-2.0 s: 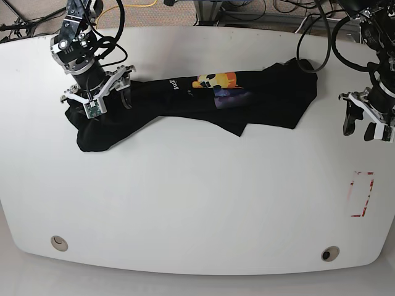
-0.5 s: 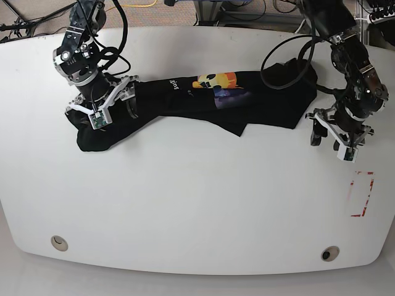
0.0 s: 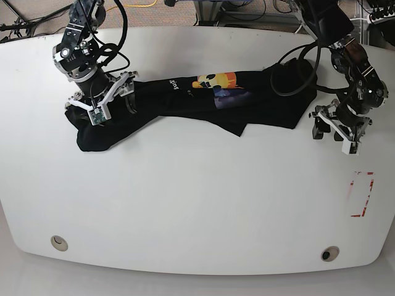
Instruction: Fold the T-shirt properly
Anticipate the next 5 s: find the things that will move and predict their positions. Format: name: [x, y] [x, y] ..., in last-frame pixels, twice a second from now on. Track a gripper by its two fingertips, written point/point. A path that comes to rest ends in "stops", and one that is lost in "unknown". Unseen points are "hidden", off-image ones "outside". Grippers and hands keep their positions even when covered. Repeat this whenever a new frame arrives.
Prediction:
black T-shirt with cartoon print: [196, 103] [196, 103] [196, 103] [196, 103] [196, 103] [196, 103] [196, 103] [196, 103] [197, 104] [198, 106] [202, 112]
robot's left gripper: [335, 143]/[317, 142] [330, 139]/[313, 138] [328, 137]/[311, 136] [328, 136]/[311, 135] [316, 137]/[300, 134] [309, 133]/[292, 130] [300, 132]/[284, 127] [299, 130]/[284, 125] [290, 128]/[288, 127] [292, 134]/[290, 133] [297, 152]/[296, 151]

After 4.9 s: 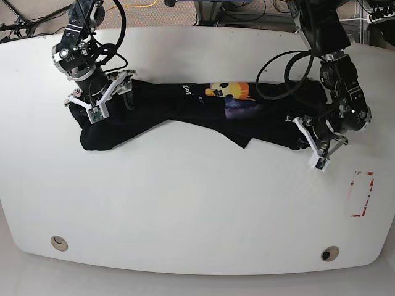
black T-shirt with cartoon print: [202, 112] [202, 114] [207, 118] [211, 123] [214, 127] [222, 130] [220, 128] stops
robot's left gripper: [297, 149]/[296, 148] [295, 158]/[294, 157] [304, 167]/[303, 166] [309, 187]/[307, 186] [304, 193]/[303, 192] [323, 194]/[322, 194] [321, 181]/[320, 181] [312, 144]/[311, 143] [312, 133]/[311, 133] [315, 127]/[309, 123] [317, 128]/[306, 119]
robot's right gripper: [130, 112]/[104, 121] [124, 116]/[97, 124] [109, 121]/[83, 127] [112, 119]/[86, 126] [113, 120]/[86, 126] [112, 120]/[85, 127] [112, 122]/[85, 128] [115, 121]/[89, 127] [122, 120]/[96, 126] [123, 120]/[97, 125] [125, 119]/[99, 124]

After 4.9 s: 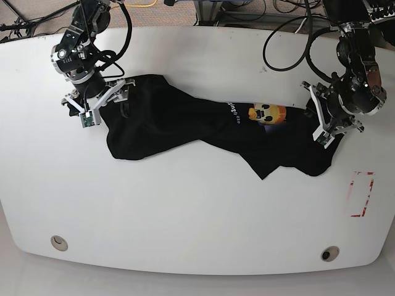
black T-shirt with cartoon print: [219, 126] [219, 126] [219, 126] [219, 126] [220, 125] [228, 125] [231, 125] [231, 126] [231, 126] [231, 125] [229, 122]
robot's left gripper: [318, 127]/[306, 118] [319, 140]/[307, 133] [320, 147]/[308, 140] [311, 143]/[301, 136] [311, 137]/[301, 130] [331, 138]/[321, 132] [333, 140]/[322, 134] [328, 142]/[321, 138] [330, 138]/[319, 132] [328, 128]/[316, 121] [321, 120]/[317, 117]
robot's right gripper: [125, 119]/[99, 124] [126, 118]/[100, 124] [126, 124]/[100, 129] [125, 118]/[99, 123] [126, 112]/[100, 118] [126, 110]/[100, 116] [127, 112]/[101, 117] [127, 110]/[101, 115] [132, 113]/[108, 117] [136, 112]/[113, 115] [132, 114]/[109, 116]

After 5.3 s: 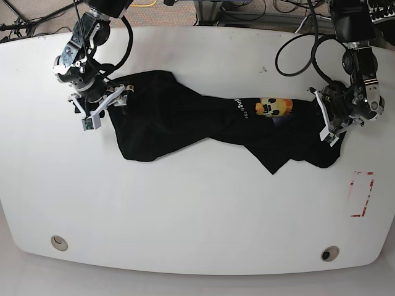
black T-shirt with cartoon print: [226, 121] [232, 119] [236, 118] stops
robot's left gripper: [321, 118]/[313, 113] [336, 118]/[326, 111] [342, 132]/[331, 124] [329, 123]/[320, 116] [350, 130]/[341, 123] [368, 141]/[357, 135] [365, 135]/[356, 131] [374, 138]/[363, 133] [372, 137]/[361, 132] [371, 139]/[360, 134] [357, 135]/[347, 130]
robot's right gripper: [127, 117]/[103, 118] [131, 122]/[107, 125] [140, 124]/[114, 130] [137, 122]/[119, 126] [139, 125]/[120, 128] [147, 133]/[124, 136] [145, 132]/[122, 135] [149, 129]/[126, 132] [139, 129]/[116, 132] [141, 135]/[118, 141] [136, 138]/[126, 140]

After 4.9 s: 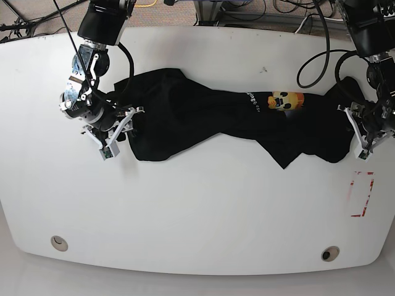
robot's left gripper: [356, 137]/[346, 132] [355, 129]/[345, 124] [356, 128]/[346, 123] [358, 128]/[348, 123] [355, 125]/[346, 120] [348, 127]/[338, 122] [355, 130]/[345, 126] [358, 134]/[348, 130] [372, 137]/[362, 134] [375, 136]/[365, 134] [374, 136]/[361, 133]
robot's right gripper: [137, 137]/[124, 141] [134, 138]/[125, 140] [123, 140]/[122, 141] [108, 143]/[92, 146] [114, 141]/[89, 146] [115, 134]/[88, 139] [124, 132]/[98, 137] [131, 129]/[107, 134] [137, 127]/[114, 129] [144, 131]/[122, 133] [149, 122]/[126, 126]

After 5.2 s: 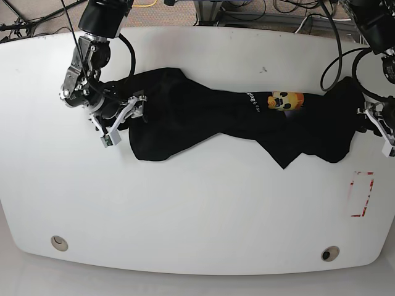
robot's left gripper: [374, 137]/[359, 134] [373, 133]/[362, 131] [372, 133]/[361, 130] [377, 132]/[358, 128] [380, 133]/[356, 128] [362, 139]/[336, 135] [348, 142]/[324, 139] [349, 144]/[325, 140] [365, 135]/[341, 134] [352, 133]/[344, 132] [346, 129]/[346, 129]
robot's right gripper: [151, 120]/[128, 125] [160, 123]/[137, 129] [160, 132]/[145, 135] [153, 129]/[151, 129] [151, 129]/[141, 131] [149, 130]/[140, 132] [152, 130]/[143, 132] stops

